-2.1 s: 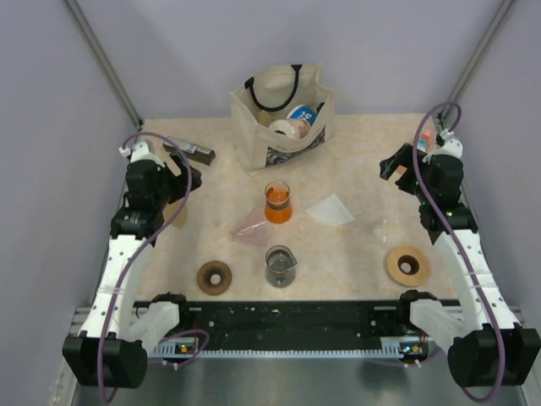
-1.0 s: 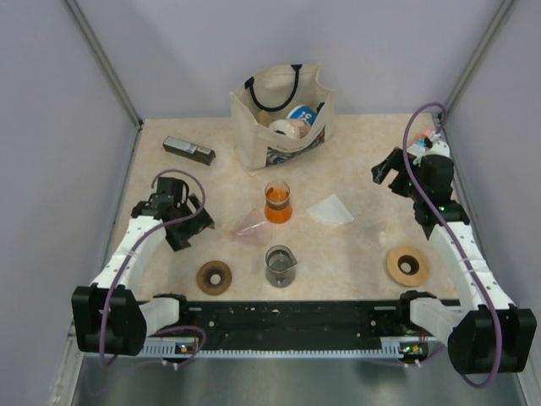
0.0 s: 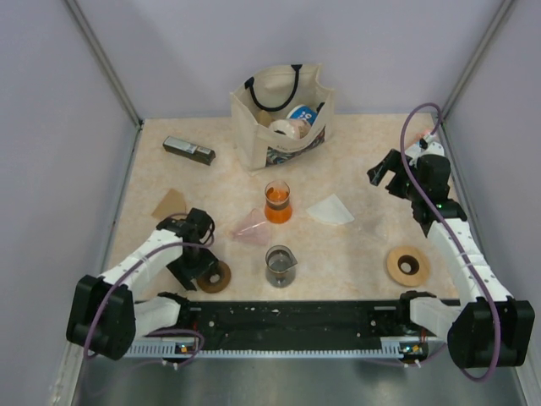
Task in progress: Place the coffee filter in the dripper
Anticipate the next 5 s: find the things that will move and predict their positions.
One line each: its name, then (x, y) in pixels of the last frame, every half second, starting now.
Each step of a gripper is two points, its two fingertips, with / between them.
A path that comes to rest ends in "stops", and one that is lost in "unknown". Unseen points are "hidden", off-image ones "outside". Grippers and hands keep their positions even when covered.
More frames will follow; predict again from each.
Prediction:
dark wooden ring: (214, 277) (214, 272) (228, 210) (259, 172) (277, 182) (277, 188) stops
robot's left gripper: (195, 289)/(212, 274) (200, 284)/(208, 278) (205, 218)/(213, 213) (252, 169)/(261, 167) (259, 185)/(269, 184) (261, 189)/(271, 189) (256, 188)/(278, 188) (234, 179)/(265, 177) (217, 213)/(247, 208) (234, 224)/(259, 219) (239, 224)/(242, 224)

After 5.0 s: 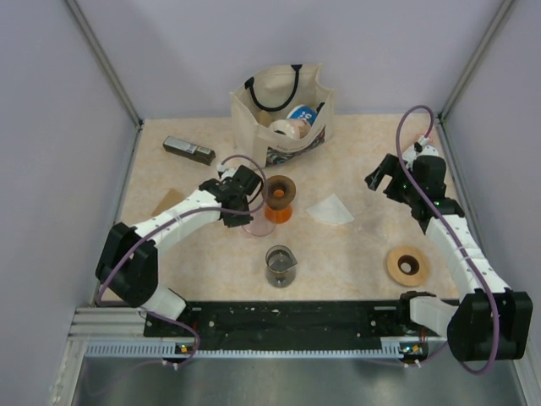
pink transparent dripper cone: (258, 221) (251, 218) (252, 200) (277, 168) (280, 169) (280, 175) stops
robot's left gripper: (239, 224)/(242, 224) (229, 227)/(229, 227) (228, 192)/(229, 192) (257, 162)/(258, 162) (262, 171)/(263, 171) (264, 175)/(265, 175) (264, 178)/(265, 178) (265, 181)/(265, 181) stops
robot's right gripper: (368, 178)/(393, 189) (367, 179)/(393, 189) (349, 170)/(372, 175) (306, 138)/(327, 133) (283, 151)/(303, 145) (283, 161)/(301, 156) (286, 165)/(298, 163) (289, 168)/(293, 167) (287, 166)/(288, 166) stops

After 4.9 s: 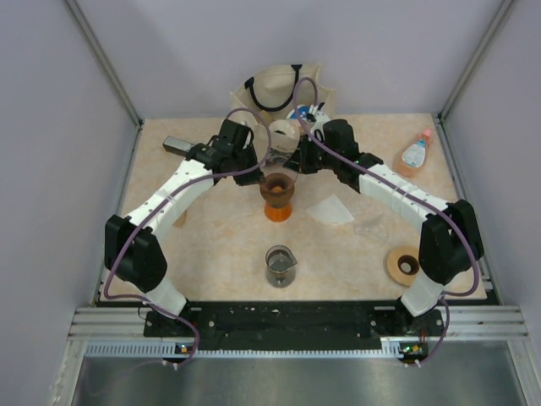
robot's left gripper: (263, 183)/(263, 182) (263, 181)/(264, 181) (264, 181)/(265, 181) (262, 186)/(267, 184) (256, 184)/(271, 180) (242, 167)/(271, 162) (192, 193)/(222, 184) (183, 217)/(211, 203) stops
robot's right gripper: (287, 168)/(288, 168) (288, 166)/(288, 166) (287, 167)/(290, 166) (285, 164)/(291, 164) (279, 155)/(295, 153) (292, 133)/(319, 118) (346, 136)/(367, 106) (340, 218)/(342, 191) (337, 224)/(338, 197) (334, 226)/(334, 198) (334, 224)/(334, 199)

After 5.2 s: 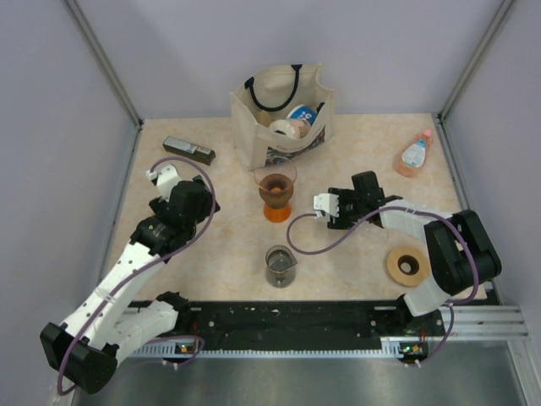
white paper coffee filter: (330, 210) (329, 206) (328, 204) (326, 201) (326, 196) (328, 176) (322, 147) (308, 131) (294, 125) (289, 123) (286, 122)
robot's left gripper: (181, 214)/(209, 199) (182, 215)/(210, 200) (182, 214)/(211, 199) (183, 214)/(211, 200) (183, 214)/(211, 199) (180, 211)/(208, 196) (202, 184)/(230, 173) (256, 147)/(279, 138) (278, 134)/(298, 124) (285, 135)/(301, 124) (287, 132)/(296, 124)
robot's right gripper: (335, 221)/(335, 201) (334, 214)/(334, 205) (334, 216)/(334, 206) (333, 212)/(333, 208) (331, 208)/(331, 208) (335, 172)/(335, 172) (341, 142)/(341, 141) (326, 114)/(326, 114) (315, 118)/(315, 118) (308, 119)/(309, 118) (303, 120)/(304, 119)

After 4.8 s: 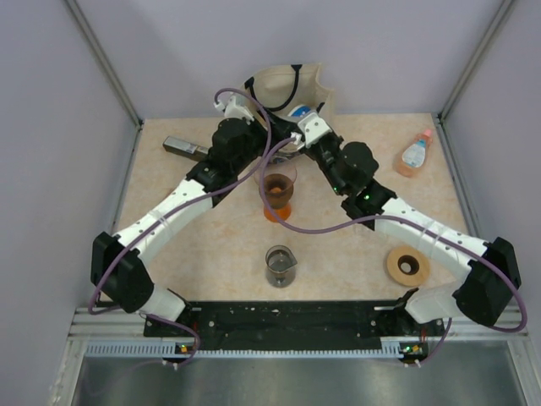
white paper coffee filter: (287, 123) (285, 120) (277, 134) (276, 142) (277, 148) (278, 148) (276, 154) (278, 166) (281, 171) (284, 159) (278, 173)
robot's left gripper: (285, 135)/(299, 125) (288, 126)/(288, 126) (270, 128)/(270, 128) (269, 142)/(269, 142) (270, 144)/(270, 144) (269, 149)/(269, 149) (254, 159)/(254, 159) (233, 166)/(261, 163) (217, 170)/(249, 165) (191, 172)/(221, 159) (193, 175)/(222, 163)
robot's right gripper: (306, 118)/(307, 118) (301, 124)/(304, 121) (280, 153)/(306, 131) (275, 157)/(300, 138) (279, 148)/(307, 132) (289, 137)/(297, 133) (286, 140)/(287, 140) (286, 155)/(287, 154) (289, 154)/(290, 154) (292, 148)/(292, 147) (284, 165)/(286, 164)

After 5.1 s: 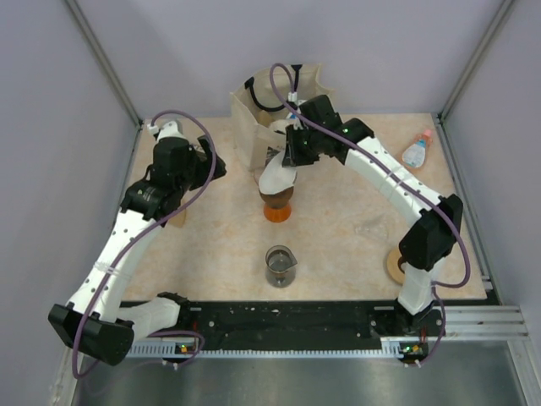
robot's left gripper: (194, 175)/(222, 163) (196, 174)/(224, 162) (194, 179)/(222, 166) (191, 179)/(219, 166) (188, 179)/(216, 165) (186, 179)/(215, 165) (183, 179)/(212, 165) (181, 206)/(208, 190) (165, 226)/(187, 205) (170, 218)/(191, 196) (175, 203)/(196, 183)
robot's right gripper: (284, 164)/(286, 164) (280, 154)/(295, 150) (271, 163)/(278, 159) (273, 178)/(279, 174) (273, 180)/(278, 177) (269, 167)/(276, 162) (271, 155)/(295, 140) (344, 149)/(376, 150) (361, 166)/(390, 174) (399, 170)/(423, 189) (423, 227)/(441, 255)

